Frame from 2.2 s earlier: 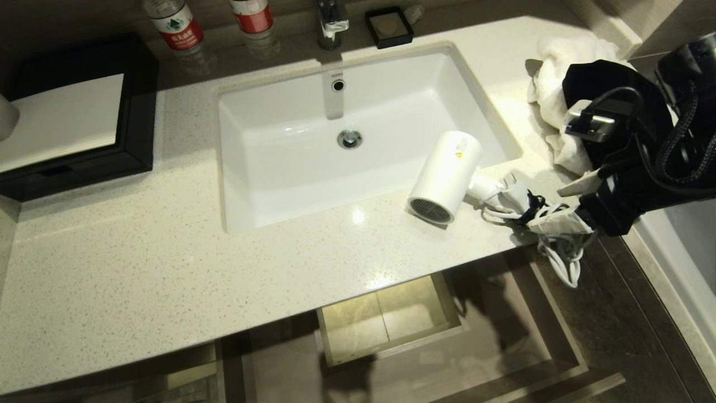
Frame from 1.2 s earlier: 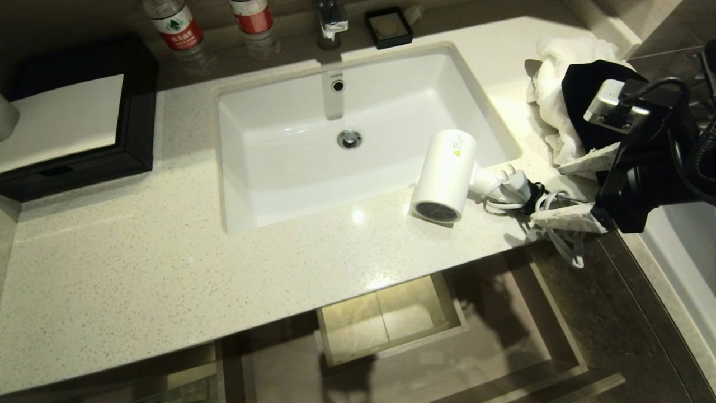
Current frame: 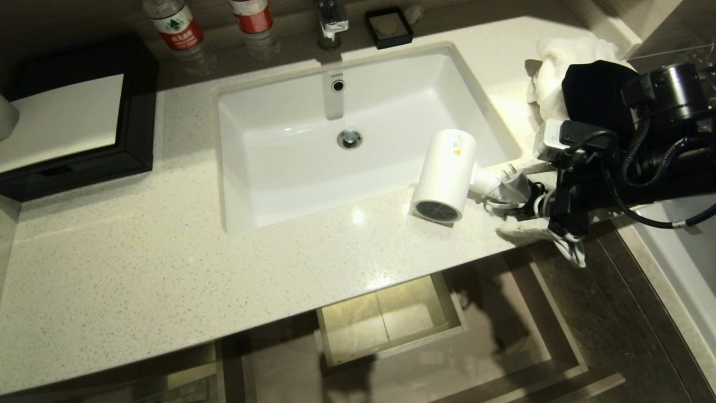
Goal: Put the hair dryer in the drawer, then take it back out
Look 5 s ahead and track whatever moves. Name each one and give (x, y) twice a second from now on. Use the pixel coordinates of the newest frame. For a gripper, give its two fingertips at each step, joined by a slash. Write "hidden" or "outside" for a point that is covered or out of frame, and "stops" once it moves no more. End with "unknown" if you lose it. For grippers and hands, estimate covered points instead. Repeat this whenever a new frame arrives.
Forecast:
white hair dryer: (474, 185) (474, 185) (474, 185) (476, 183) (480, 180) (487, 180) (498, 184) (513, 189) (528, 197) (541, 205) (548, 210)
wooden drawer: (405, 341) (405, 341) (405, 341) (405, 341) (405, 341) (405, 341) (405, 338) (404, 328) (403, 312) (406, 294) (416, 274)
robot's right gripper: (500, 230)/(511, 172) (502, 235)/(513, 180) (509, 239)/(524, 186) (512, 224)/(525, 186) (514, 216)/(523, 191) (522, 208)/(532, 182) (537, 205)/(549, 176) (559, 211)/(571, 179) (575, 216)/(588, 183) (591, 223)/(606, 189) (603, 232)/(619, 198)

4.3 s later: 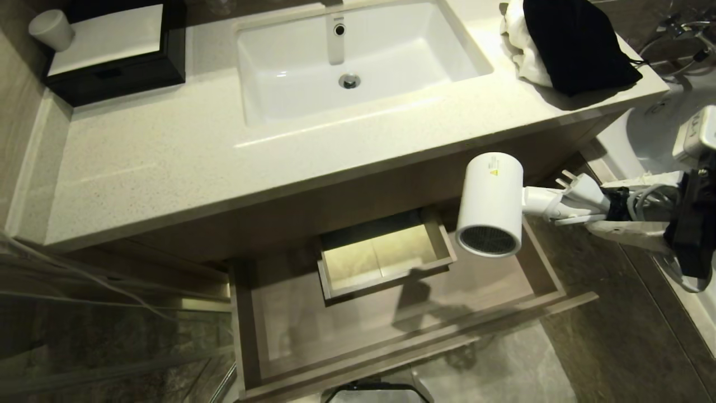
white hair dryer: (538, 204) (546, 209) (553, 214) (561, 218) (564, 217) (566, 218) (568, 226) (572, 232) (575, 235) stops
wooden drawer: (403, 300) (413, 281) (423, 261) (437, 242) (458, 247) (470, 251) (472, 249) (478, 245) (485, 240) (490, 235) (497, 238)
robot's right gripper: (587, 222)/(601, 188) (600, 230)/(615, 196) (609, 234)/(626, 201) (613, 237)/(632, 206) (617, 236)/(637, 205) (619, 238)/(638, 207) (621, 249)/(641, 217) (624, 254)/(644, 223) (628, 257)/(649, 226) (629, 260)/(650, 230) (632, 262)/(653, 232)

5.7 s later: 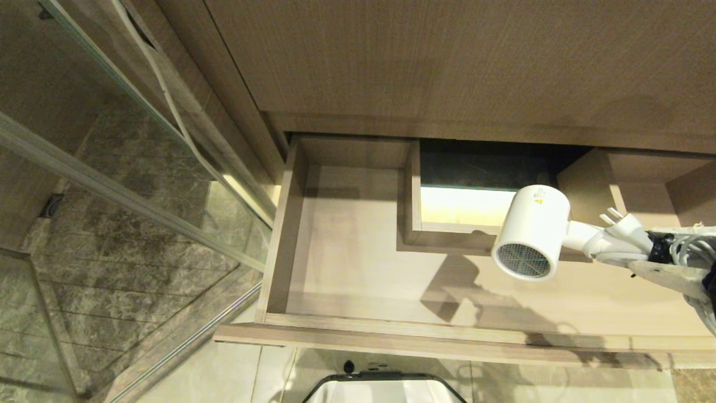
white hair dryer: (581, 238) (600, 238) (636, 214) (671, 193) (683, 190) (677, 206) (667, 229) stops
robot's right gripper: (633, 262)/(654, 233) (647, 260)/(671, 238) (690, 235)/outside outside outside outside (689, 238)/outside outside outside outside outside

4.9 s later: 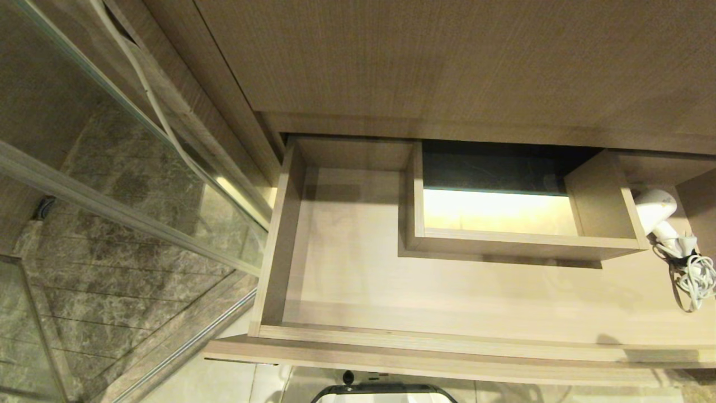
white hair dryer: (666, 228) (665, 228) (656, 206) (643, 174) hidden hidden hidden hidden hidden hidden hidden
wooden drawer: (499, 257) (499, 257) (496, 234) (491, 187) (488, 156) stops
robot's right gripper: outside outside outside (707, 229)/(709, 228) (708, 200)/(710, 200) outside outside outside outside outside outside

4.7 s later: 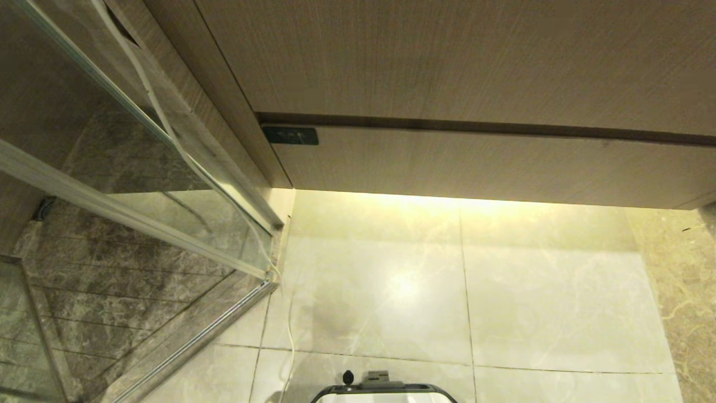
wooden drawer: (488, 154) (488, 154) (488, 154) (488, 154) (488, 154) (488, 154) (488, 154) (488, 154) (488, 156) (488, 166) (491, 192)
robot's right gripper: outside outside outside (667, 173)/(691, 140) (609, 205)/(627, 145) (563, 204)/(576, 142) (555, 194)/(569, 135) (543, 183)/(557, 128) (542, 191)/(553, 138) (566, 223)/(573, 170) (588, 253)/(593, 198)

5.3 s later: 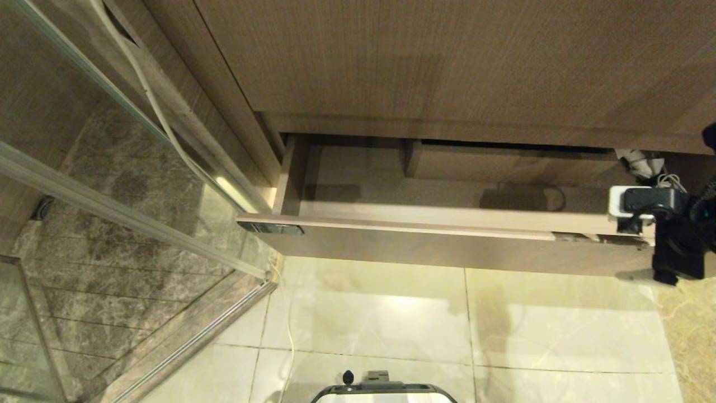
white hair dryer: (639, 163) (636, 155) (639, 159) (644, 172) (650, 185) (655, 198) (660, 212) (663, 221) stops
wooden drawer: (491, 190) (490, 184) (491, 187) (492, 198) (493, 210) (495, 222) (497, 238) (498, 249) stops
robot's right gripper: (610, 263)/(616, 202) (692, 360)/(715, 285) outside outside outside (697, 197)/outside (694, 217)/outside (681, 246)/outside (669, 254)/outside (649, 265)/(691, 251) (649, 265)/(671, 257)

